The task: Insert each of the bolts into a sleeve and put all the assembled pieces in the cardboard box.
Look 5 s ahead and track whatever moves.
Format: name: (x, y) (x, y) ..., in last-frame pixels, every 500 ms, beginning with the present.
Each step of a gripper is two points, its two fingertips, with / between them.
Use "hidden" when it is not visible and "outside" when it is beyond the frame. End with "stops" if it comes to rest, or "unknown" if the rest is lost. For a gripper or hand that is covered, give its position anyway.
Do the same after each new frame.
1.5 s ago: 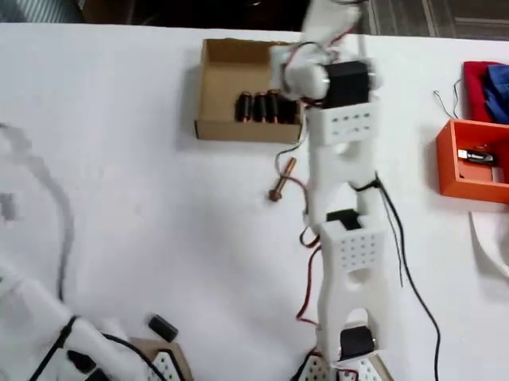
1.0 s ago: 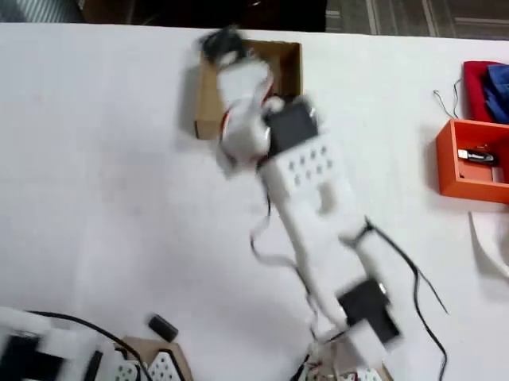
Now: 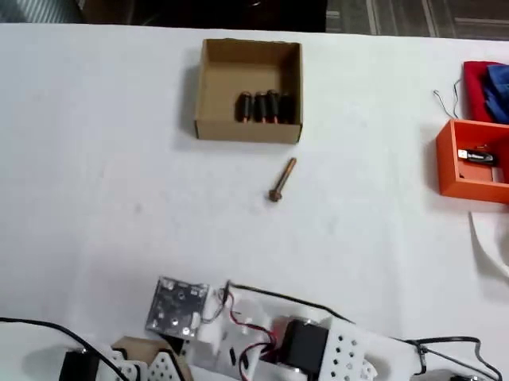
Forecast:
right gripper: (169, 337)/(174, 317) (167, 341)/(172, 320) (166, 345)/(170, 323) (165, 347)/(168, 326) (163, 347)/(165, 326) (161, 348)/(163, 326) (159, 343)/(162, 323) (156, 338)/(162, 319) (153, 332)/(162, 314) (154, 339)/(160, 319) (155, 342)/(160, 322)

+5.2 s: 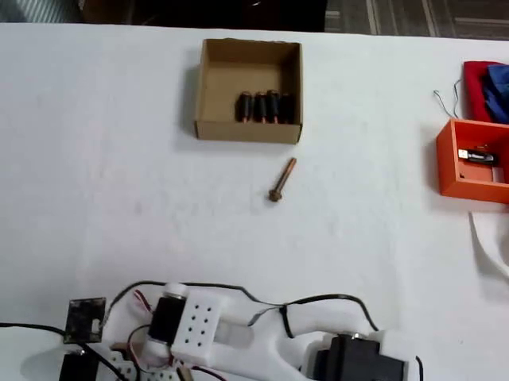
right gripper: (155, 341)/(160, 322) (156, 337)/(161, 321) (157, 334)/(162, 320) (158, 333)/(164, 319) (178, 295)/(185, 283) (180, 285)/(188, 273) (176, 276)/(185, 265) (175, 275)/(184, 264) (181, 271)/(190, 260) (191, 255)/(200, 244) (215, 186)/(227, 178)

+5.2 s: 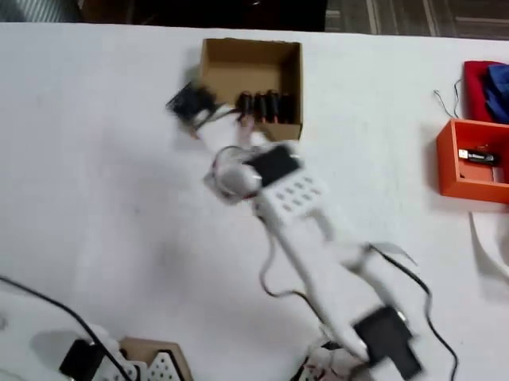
black cylindrical sleeve: hidden hidden hidden (455, 45) (464, 47) (464, 47) (464, 47) (464, 47) (453, 46) (443, 44) (443, 44)
copper-coloured bolt: hidden hidden hidden (282, 180) (282, 180) (272, 186) (247, 200) (222, 214) (208, 214) (199, 212) (199, 212)
left gripper: outside outside outside (250, 176)/(269, 191) (267, 183)/(284, 196) (260, 190)/(272, 202) (231, 197)/(237, 210) (203, 204)/(202, 218) (188, 204)/(186, 218) (180, 196)/(181, 210) (179, 173)/(194, 187)
right gripper: (225, 159)/(237, 151) (306, 114)/(324, 112) (387, 70)/(410, 73) (442, 44)/(468, 51) (450, 46)/(476, 53) (450, 46)/(476, 53) (450, 46)/(476, 53) (450, 46)/(476, 53) (440, 45)/(466, 52) (429, 44)/(457, 51) (429, 44)/(457, 51)

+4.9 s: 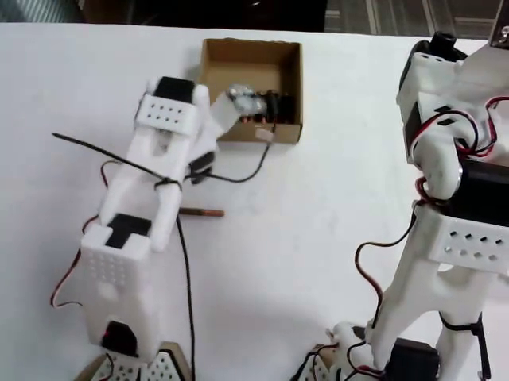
black cylindrical sleeve: (443, 44) (443, 44) (422, 45) (414, 47) (409, 48) (409, 48) (402, 49) (390, 52) stops
copper-coloured bolt: (199, 212) (199, 212) (199, 212) (199, 209) (200, 204) (204, 192) (205, 187) (205, 185) (206, 185) (207, 186) (192, 185)
left gripper: (181, 169)/(195, 183) (171, 190)/(192, 200) (168, 200)/(191, 202) (174, 215)/(193, 216) (180, 223)/(195, 222) (181, 207)/(196, 204) (182, 188)/(198, 184) (185, 178)/(201, 172) (190, 187)/(204, 178) (193, 185)/(204, 179) (181, 182)/(192, 180)
right gripper: (429, 44)/(457, 51) (429, 44)/(457, 51) (408, 45)/(435, 51) (401, 47)/(428, 52) (395, 48)/(422, 52) (395, 48)/(422, 52) (388, 50)/(415, 54) (376, 54)/(403, 57) stops

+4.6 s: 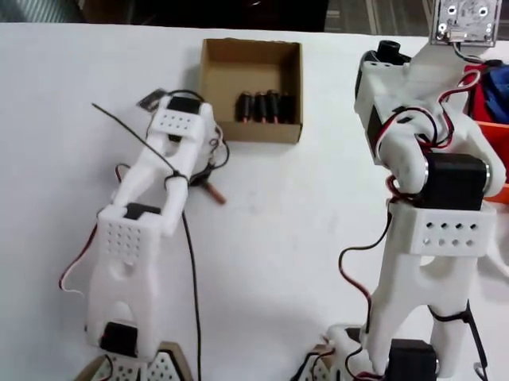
black cylindrical sleeve: (388, 52) (388, 52) (388, 52) (388, 52) (388, 52) (388, 52) (373, 58) (336, 73) (303, 76) (278, 82) (270, 83)
copper-coloured bolt: (207, 187) (188, 185) (169, 183) (163, 180) (164, 177) (154, 164) (146, 155) hidden hidden (149, 77) (215, 54)
left gripper: (193, 185)/(204, 179) (178, 181)/(189, 180) (163, 178)/(174, 181) (158, 176)/(169, 181) (158, 175)/(169, 180) (149, 158)/(160, 163) (137, 137)/(149, 140) (127, 113)/(137, 113) (104, 89)/(119, 88) (132, 64)/(152, 63) (192, 38)/(213, 37)
right gripper: (375, 54)/(401, 57) (375, 54)/(401, 57) (375, 54)/(401, 57) (375, 54)/(401, 57) (375, 54)/(401, 57) (375, 54)/(401, 57) (360, 60)/(385, 62) (324, 74)/(347, 74) (292, 75)/(314, 75) (267, 80)/(288, 78) (260, 82)/(281, 77)

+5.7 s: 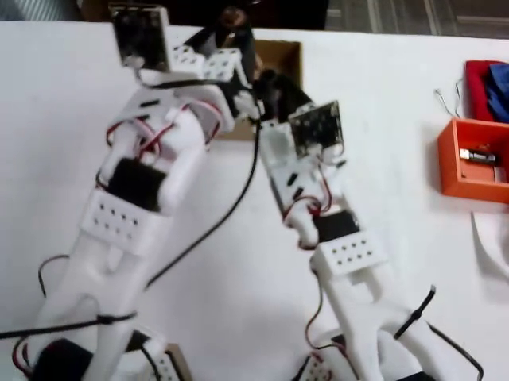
copper-coloured bolt: (243, 37) (258, 42) (260, 46) (257, 45) (256, 42) (256, 40) (258, 44) (261, 53) (266, 67) (273, 83) hidden
left gripper: (222, 21)/(244, 22) (243, 28)/(265, 30) (247, 31)/(269, 34) (242, 30)/(264, 33) (240, 27)/(263, 29) (240, 25)/(263, 27) (242, 29)/(265, 31) (248, 38)/(270, 42) (254, 56)/(276, 61) (259, 71)/(284, 81) (246, 55)/(286, 65)
right gripper: (258, 83)/(279, 77) (258, 83)/(279, 78) (258, 83)/(279, 78) (258, 83)/(279, 78) (258, 83)/(279, 78) (258, 83)/(279, 78) (259, 83)/(280, 77) (260, 83)/(281, 78) stops

